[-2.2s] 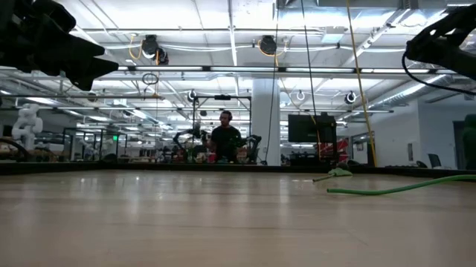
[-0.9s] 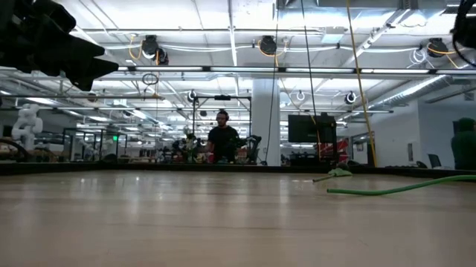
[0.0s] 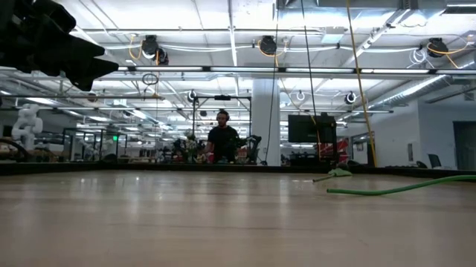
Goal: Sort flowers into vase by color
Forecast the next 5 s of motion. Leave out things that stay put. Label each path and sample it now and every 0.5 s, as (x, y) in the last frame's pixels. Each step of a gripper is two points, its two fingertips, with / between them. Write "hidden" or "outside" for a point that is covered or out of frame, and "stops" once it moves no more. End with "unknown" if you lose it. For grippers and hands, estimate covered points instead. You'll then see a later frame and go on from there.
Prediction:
white flower with green stem: (336, 174) (336, 174) (336, 174) (336, 174) (336, 174) (336, 174) (320, 153) (293, 117) (278, 33) (284, 6) (286, 9)
robot's left gripper: (117, 66)/(104, 52) (118, 66)/(104, 52) (117, 66)/(104, 52) (117, 66)/(104, 52) (118, 66)/(104, 52) (118, 66)/(104, 52) (118, 66)/(104, 52) (119, 66)/(106, 53) (119, 39)/(106, 16) outside outside
robot's right gripper: outside (240, 6)/(243, 12) (270, 60)/(274, 65) (317, 100)/(321, 101) (332, 139)/(350, 137) (331, 170)/(351, 173) (341, 186)/(354, 186) (296, 133)/(296, 133) (275, 33)/(275, 33) outside outside

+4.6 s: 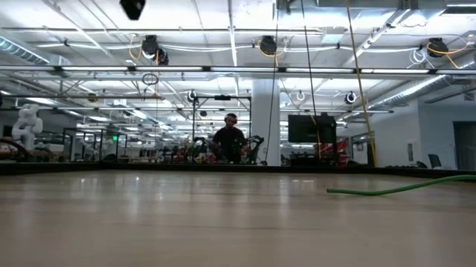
white flower with green stem: (286, 4) (286, 10) (285, 16) (274, 22) (274, 24) hidden hidden (119, 16) (53, 15) hidden hidden
robot's right gripper: outside outside outside outside outside outside outside outside outside outside (280, 4)/(294, 26)

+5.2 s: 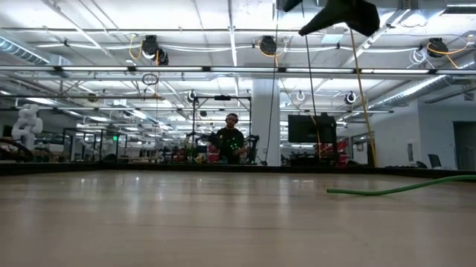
robot's left gripper: outside outside outside outside outside outside outside outside outside (8, 8)/outside (25, 61)/(6, 46)
robot's right gripper: (286, 11)/(300, 33) (293, 69)/(309, 87) (289, 92)/(304, 113) (288, 89)/(302, 111) stops

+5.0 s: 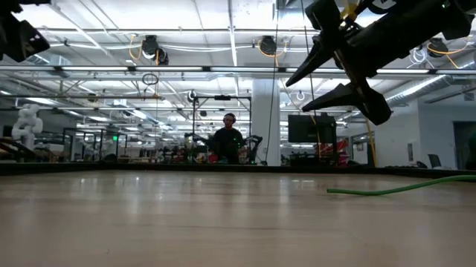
yellow tulip with green stem: (421, 185) (421, 185) (421, 185) (421, 185) (419, 184) (414, 181) (398, 144) (327, 34) (345, 27) (318, 17) (255, 11)
robot's left gripper: (25, 61)/(6, 46) (35, 67)/(24, 59) (40, 69)/(40, 68) (45, 67)/(44, 67) (45, 68)/(44, 67) (51, 67)/(50, 66) (106, 28)/(106, 27) outside outside outside outside
robot's right gripper: (286, 86)/(300, 109) (252, 55)/(262, 78) (299, 83)/(306, 94) (461, 138)/(437, 138) outside outside (388, 152)/(388, 152) (294, 41)/(294, 41) (306, 26)/(306, 26) outside outside

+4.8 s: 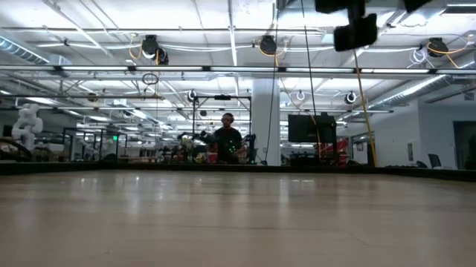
yellow tulip with green stem: (274, 10) (226, 11) (224, 19) (222, 24) (213, 27) (200, 25) hidden hidden hidden hidden hidden
robot's right gripper: outside outside outside outside outside (320, 4)/(328, 31) outside outside outside outside outside

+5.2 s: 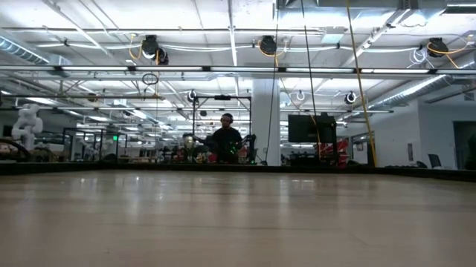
robot's left gripper: outside outside outside outside outside (138, 35)/(130, 24) (134, 55)/(126, 45) stops

